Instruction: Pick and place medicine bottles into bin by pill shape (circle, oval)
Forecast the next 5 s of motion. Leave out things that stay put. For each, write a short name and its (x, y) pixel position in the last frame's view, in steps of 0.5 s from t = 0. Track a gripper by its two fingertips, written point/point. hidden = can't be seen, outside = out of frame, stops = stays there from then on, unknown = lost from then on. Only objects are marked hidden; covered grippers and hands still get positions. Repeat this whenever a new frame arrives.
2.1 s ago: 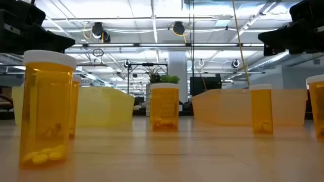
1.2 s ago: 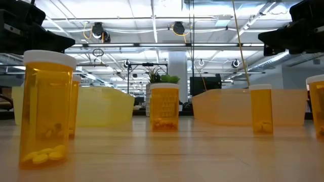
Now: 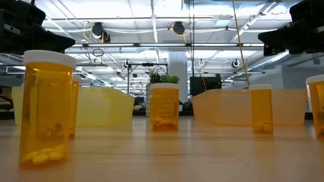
robot's left gripper: (73, 43)/(72, 42) (73, 43)/(72, 42) (73, 43)/(72, 42) (73, 43)/(72, 42) (73, 43)/(72, 42) (73, 42)/(72, 41) (74, 42)/(73, 41) (67, 2)/(66, 1) outside outside outside
robot's right gripper: (261, 43)/(261, 43) (261, 43)/(261, 43) (261, 43)/(261, 43) (261, 43)/(261, 43) (261, 43)/(261, 43) (261, 43)/(261, 43) (261, 43)/(261, 43) (261, 43)/(261, 43) (261, 43)/(261, 43) (261, 44)/(261, 44) (263, 16)/(263, 16)

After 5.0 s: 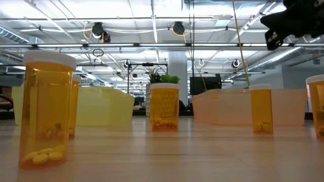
robot's right gripper: (263, 16)/(263, 16) outside outside outside outside stops

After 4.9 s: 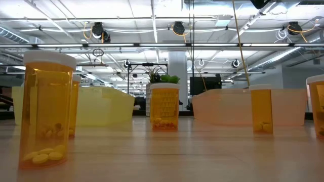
amber pill bottle with white cap: hidden hidden (1, 56) (45, 37) (87, 37) (100, 50) (94, 82) hidden hidden hidden hidden
robot's left gripper: outside outside outside (59, 27)/(30, 15) (96, 36)/(83, 34) (105, 46)/(100, 46) (96, 79)/(92, 80) (93, 96)/(90, 99) (92, 99)/(89, 102) (98, 78)/(97, 80) (110, 48)/(112, 44)
robot's right gripper: outside outside outside outside outside outside outside outside outside outside (222, 4)/(222, 4)

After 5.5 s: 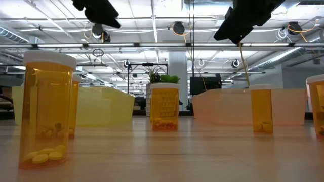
amber pill bottle with white cap: (165, 107) (165, 107) (165, 107) (165, 107) (165, 107) (165, 107) (165, 107) (165, 107) (169, 107) (170, 107) (159, 96)
robot's left gripper: (121, 27)/(119, 16) (124, 15)/(119, 0) outside (167, 18)/(157, 4) (169, 63)/(159, 61) (171, 83)/(163, 82) (168, 92)/(161, 94) (163, 99)/(157, 102) (169, 98)/(165, 99) (175, 96)/(173, 96) (166, 86)/(161, 85)
robot's right gripper: (217, 37)/(217, 37) (238, 32)/(238, 32) (246, 31)/(246, 31) (272, 38)/(272, 38) (275, 16)/(275, 16) stops

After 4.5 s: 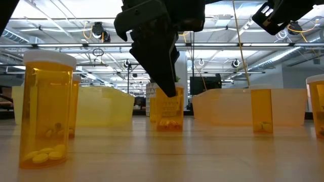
amber pill bottle with white cap: (170, 107) (159, 96) (145, 41) (128, 38) (119, 66) (115, 87) hidden hidden hidden hidden hidden
robot's left gripper: (175, 96)/(173, 96) (166, 86)/(161, 85) (150, 37)/(145, 32) (130, 32)/(128, 30) (122, 64)/(121, 65) (118, 89)/(117, 91) (116, 96)/(116, 99) (118, 92)/(117, 94) (120, 55)/(121, 53) (124, 44)/(121, 40) (123, 40)/(121, 34)
robot's right gripper: (277, 17)/(277, 17) (277, 17)/(277, 17) (277, 17)/(277, 17) (276, 16)/(276, 16) (276, 16)/(276, 16) (276, 16)/(276, 16) (276, 16)/(276, 16) (275, 16)/(275, 16) (265, 1)/(265, 3) outside outside

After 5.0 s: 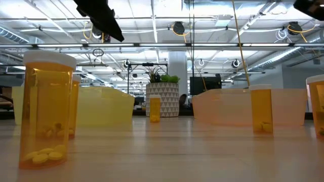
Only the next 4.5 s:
amber pill bottle with white cap: (322, 107) (322, 107) (322, 107) (322, 107) (322, 107) (321, 106) (321, 106) (319, 98) (317, 89) (315, 79)
robot's left gripper: (123, 40)/(121, 34) (128, 33)/(125, 24) (130, 31)/(127, 22) (130, 31)/(128, 22) (130, 31)/(128, 22) (130, 31)/(128, 22) (130, 31)/(128, 23) (131, 31)/(129, 23) (134, 27)/(132, 19) (136, 25)/(135, 15)
robot's right gripper: outside outside outside outside outside outside outside outside/(323, 142) outside outside/(321, 119)

